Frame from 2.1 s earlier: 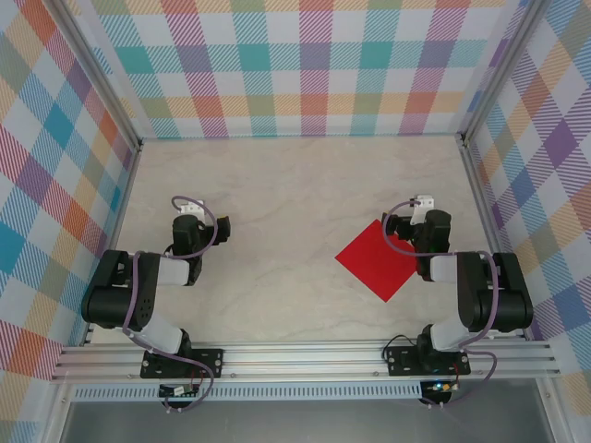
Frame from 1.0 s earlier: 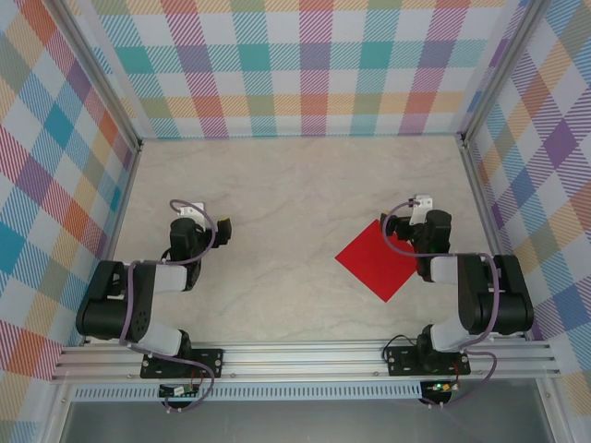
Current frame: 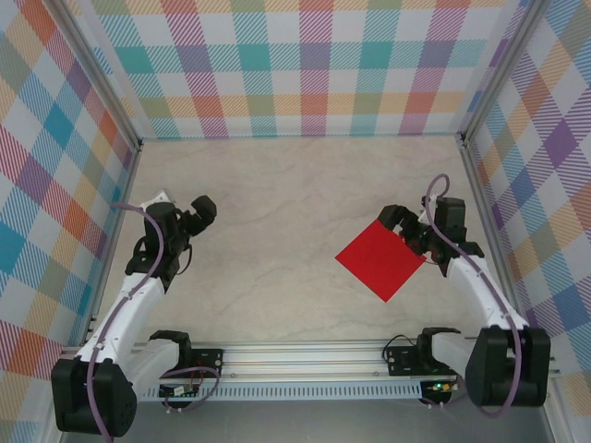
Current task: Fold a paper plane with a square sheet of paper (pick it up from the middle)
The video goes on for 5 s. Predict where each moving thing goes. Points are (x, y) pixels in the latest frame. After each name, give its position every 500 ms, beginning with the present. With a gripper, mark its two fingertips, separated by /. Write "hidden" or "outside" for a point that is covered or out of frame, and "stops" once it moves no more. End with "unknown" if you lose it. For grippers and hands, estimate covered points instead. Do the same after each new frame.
red square paper sheet: (380, 259) (380, 259) (364, 251) (345, 246) (340, 246) stops
robot's left gripper: (181, 220)/(206, 202) (218, 243)/(239, 227) (227, 244)/(250, 232) (224, 247)/(248, 235) (226, 248)/(250, 236) (232, 251)/(255, 242) (233, 248)/(258, 241) (243, 251)/(267, 241) (247, 251)/(271, 242) stops
robot's right gripper: (380, 215)/(399, 232) (344, 217)/(368, 231) (338, 228)/(364, 241) (296, 243)/(321, 242) (317, 247)/(344, 253) (321, 259)/(347, 261) (327, 242)/(358, 244) (323, 238)/(354, 241) stops

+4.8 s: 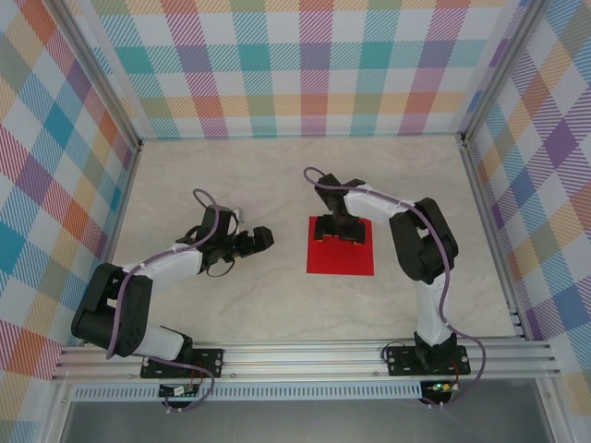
robot's right gripper: (323, 241)/(352, 243) (323, 240)/(353, 242) (324, 244)/(354, 245) (324, 244)/(351, 245) (323, 243)/(350, 244) (321, 243)/(352, 244) (324, 244)/(351, 245) (328, 244)/(341, 245) (304, 226)/(314, 230) (314, 235)/(345, 238) (315, 245)/(346, 246)

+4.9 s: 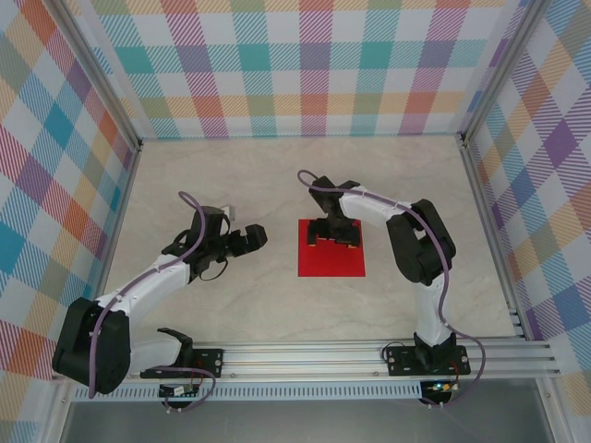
red square paper sheet: (331, 247) (329, 247) (330, 245) (322, 237) (310, 237) (316, 250) stops
robot's left gripper: (238, 245)/(264, 236) (239, 245)/(265, 237) (239, 247)/(264, 238) (238, 246)/(264, 238) (245, 248)/(270, 241) (260, 251)/(285, 246) (264, 251)/(287, 246) (266, 250)/(288, 245) (268, 248)/(288, 243) (269, 248)/(287, 243) (274, 247)/(285, 244)
robot's right gripper: (315, 245)/(346, 246) (315, 246)/(344, 246) (322, 246)/(338, 246) (315, 231)/(324, 232) (314, 232)/(322, 238) (319, 244)/(332, 251) (324, 246)/(339, 252) stops

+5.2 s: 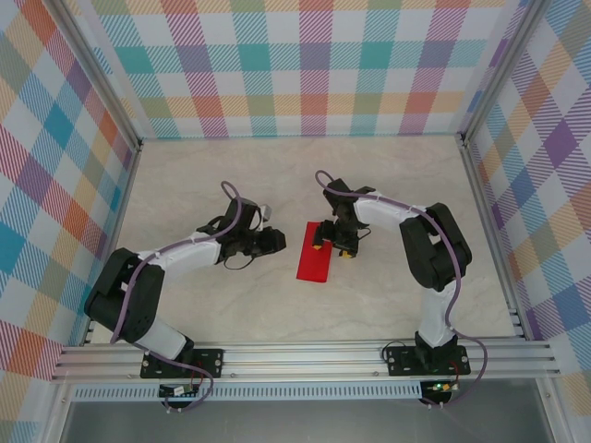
robot's left gripper: (280, 246)/(286, 244) (303, 245)/(303, 245) (308, 249)/(308, 249) stops
robot's right gripper: (320, 248)/(341, 254) (320, 248)/(342, 255) (320, 248)/(342, 255) (319, 248)/(341, 254) (332, 233)/(337, 236) (323, 243)/(323, 243) (326, 254)/(327, 254) (326, 251)/(327, 251) (326, 263)/(326, 263) (325, 263)/(325, 264) (327, 271)/(327, 271)

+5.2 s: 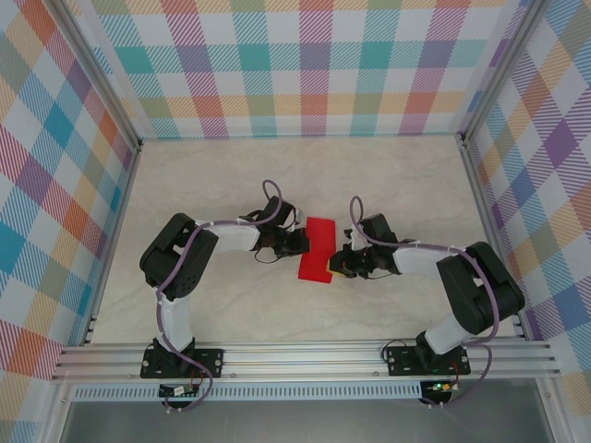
robot's right gripper: (327, 269)/(327, 270) (324, 280)/(325, 280) (327, 256)/(328, 257) (328, 261)/(328, 262) (327, 244)/(328, 244) (329, 248)/(330, 249) (330, 240)/(331, 240) (330, 229)/(331, 230) (331, 231)/(332, 232) (331, 220)/(332, 221) (333, 223)/(334, 224)

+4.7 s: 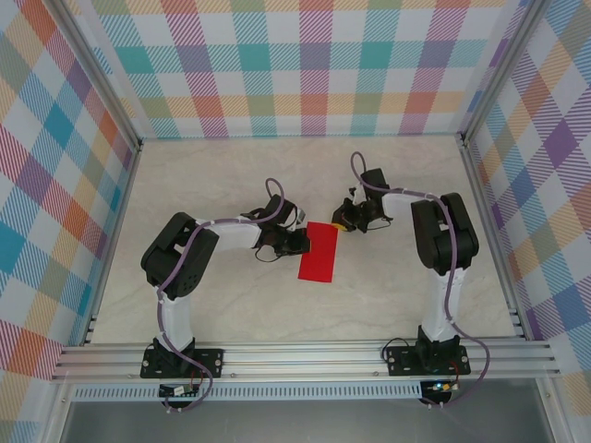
robot's right gripper: (331, 224)/(332, 225) (333, 222)/(334, 223) (334, 223)/(335, 224) (334, 217)/(335, 218) (332, 224)/(334, 225) (330, 223)/(332, 224) (328, 239)/(329, 241) (328, 246)/(330, 247) (326, 261)/(328, 262) (322, 261)/(325, 263) (323, 270)/(325, 271)

